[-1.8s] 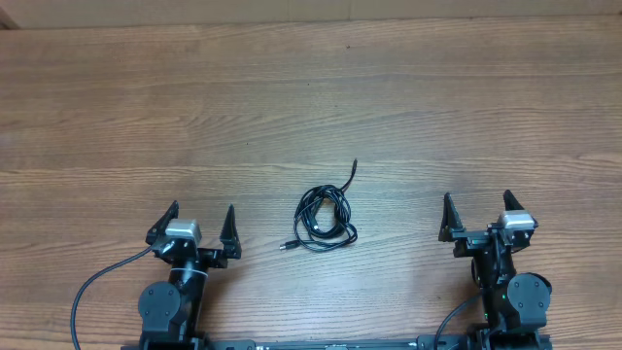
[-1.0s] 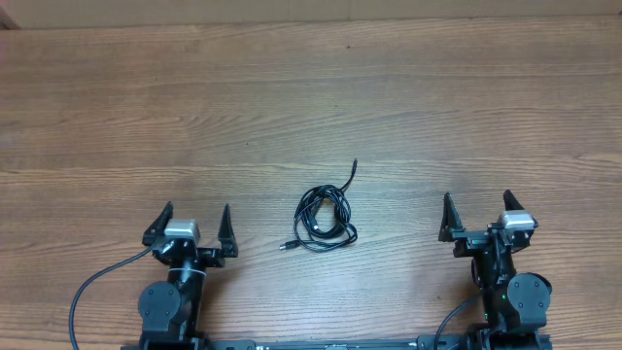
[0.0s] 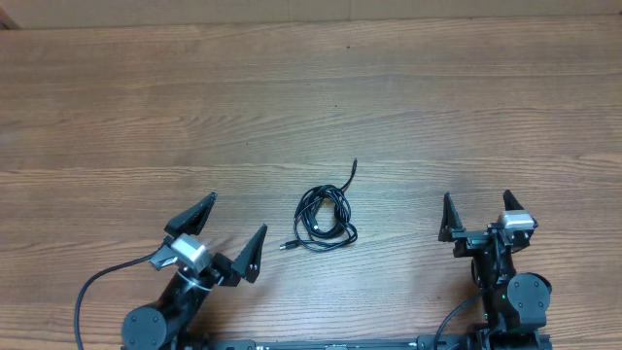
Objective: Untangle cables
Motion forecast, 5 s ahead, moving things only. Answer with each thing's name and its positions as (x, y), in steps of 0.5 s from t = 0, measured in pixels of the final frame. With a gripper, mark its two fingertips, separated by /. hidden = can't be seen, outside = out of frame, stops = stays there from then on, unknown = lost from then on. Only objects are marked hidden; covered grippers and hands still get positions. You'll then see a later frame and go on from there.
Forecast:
robot's left gripper: (217, 194)/(263, 223) (221, 177)/(267, 207) (264, 161)/(303, 183) (310, 161)/(349, 177) (320, 169)/(346, 157) (307, 185)/(338, 158) (285, 165)/(324, 184) (285, 170)/(316, 190) (293, 184)/(313, 197) (285, 182)/(304, 194) (289, 173)/(305, 184)

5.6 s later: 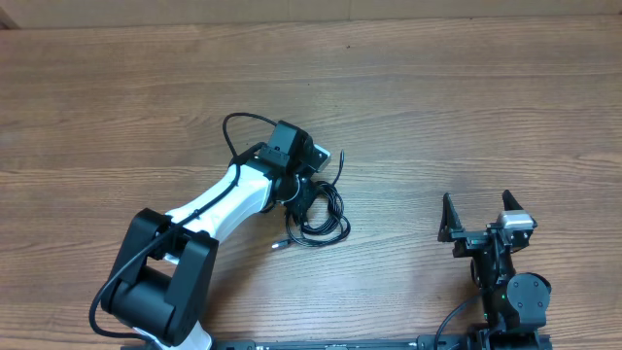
tangled black cable bundle: (318, 211) (324, 204) (334, 201) (336, 201) (336, 200) (336, 200) (336, 197) (341, 187) (340, 183) (339, 183) (352, 187)
robot's left gripper: (303, 193)/(310, 198) (307, 192)/(308, 192) (306, 188)/(340, 183) (303, 171)/(325, 181) (310, 166)/(328, 176) (313, 178)/(325, 185) (319, 182)/(320, 183) (318, 168)/(319, 168) (315, 168)/(316, 168) (311, 167)/(312, 167) (318, 170)/(318, 170)
robot's right gripper: (449, 196)/(502, 193) (449, 196)/(502, 193) (449, 196)/(502, 193) (449, 196)/(502, 193) (449, 196)/(502, 193) (449, 196)/(502, 193) (449, 196)/(502, 193) (449, 196)/(502, 193) (449, 196)/(502, 193) (441, 198)/(491, 191) (419, 213)/(421, 216)

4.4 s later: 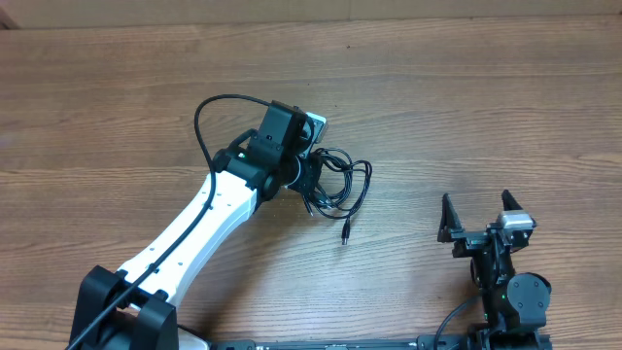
tangled black cable bundle: (336, 183) (349, 186) (362, 189) (371, 192) (387, 190) (382, 179) (364, 175) (342, 152) (320, 129) (329, 140) (338, 151)
robot's left gripper: (311, 167)/(312, 167) (313, 168)/(314, 168) (340, 170)/(340, 170) (349, 172)/(349, 173) (374, 171)/(374, 172) (358, 152)/(358, 152) (336, 147)/(337, 147) (321, 144)/(322, 144) (290, 115)/(291, 115) (307, 128)/(307, 128) (304, 142)/(305, 142)
robot's right gripper: (448, 196)/(500, 193) (419, 212)/(427, 212) (409, 215)/(408, 228) (405, 212)/(400, 221) (407, 211)/(404, 215) (402, 218)/(402, 218) (399, 223)/(399, 223) (405, 223)/(405, 224) (408, 220)/(410, 227) (412, 216)/(417, 230) (419, 199)/(429, 229)

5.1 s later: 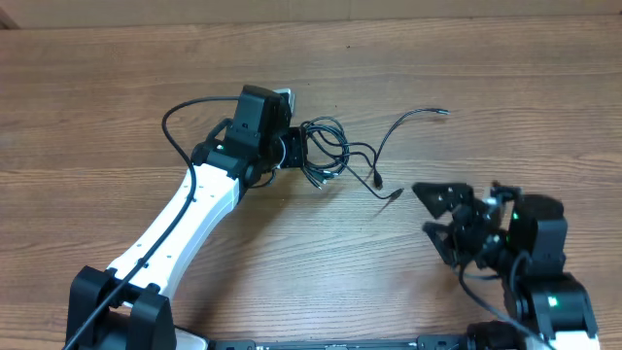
tangled black cable bundle: (340, 153) (341, 153) (362, 166) (366, 172) (358, 181) (355, 223) stops
robot's left gripper: (303, 145)/(304, 145) (307, 145)/(307, 145) (335, 159)/(335, 159) (335, 158)/(335, 158) (326, 159)/(328, 159) (294, 150)/(339, 162) stops
robot's right gripper: (414, 187)/(424, 222) (389, 171)/(394, 215) (381, 163)/(379, 210) (384, 186)/(384, 191) (379, 192)/(379, 192) (378, 201)/(378, 201) (380, 199)/(381, 200) (379, 199)/(382, 203) (379, 197)/(384, 205) (373, 203)/(386, 216) (374, 195)/(398, 218)

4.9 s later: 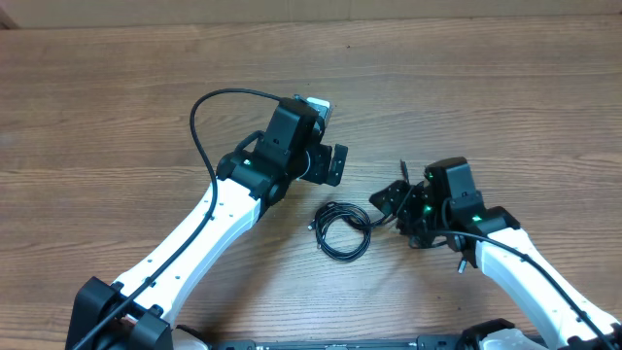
tangled black cable bundle: (355, 227) (355, 227) (355, 227) (355, 227) (358, 229) (350, 221) (331, 202) (333, 194) (341, 194) (346, 194) (338, 188)
robot's left gripper: (297, 142)/(342, 155) (279, 187)/(326, 186) (302, 222)/(339, 198) (323, 258)/(347, 232) (322, 268)/(335, 251) (320, 242)/(320, 242) (288, 205)/(288, 205) (294, 189)/(294, 189) (310, 190)/(310, 190) (317, 191)/(317, 191) (309, 176)/(309, 176)
robot's right gripper: (373, 199)/(397, 221) (384, 189)/(410, 217) (398, 165)/(426, 196) (397, 175)/(429, 204) (422, 170)/(451, 203) (425, 178)/(455, 212) (413, 183)/(443, 214) (365, 184)/(400, 198) (348, 193)/(379, 194) (367, 182)/(397, 192) (364, 176)/(402, 192)

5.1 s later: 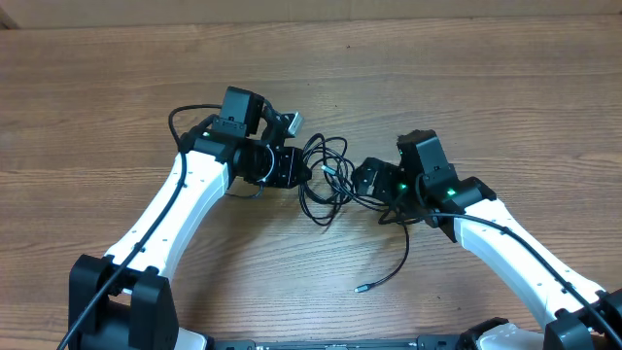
tangled black cable bundle: (336, 187) (339, 180) (341, 178) (338, 158) (332, 140) (332, 141) (335, 146) (338, 152) (337, 172) (340, 177) (341, 177)
robot's left gripper: (310, 175)/(310, 175) (317, 168)/(317, 168) (323, 168)/(323, 168) (332, 157)/(333, 158) (320, 115)/(320, 115) (320, 121)/(320, 121) (322, 124)/(323, 124) (317, 139)/(317, 139) (289, 147)/(316, 140) (290, 146)/(325, 139) (297, 153)/(336, 149)
robot's right gripper: (356, 176)/(395, 190) (345, 182)/(383, 191) (376, 176)/(415, 197) (366, 179)/(406, 194) (344, 196)/(382, 202) (341, 186)/(378, 190) (352, 159)/(383, 161) (367, 149)/(367, 149) (368, 144)/(368, 144) (353, 142)/(353, 142) (359, 116)/(359, 116)

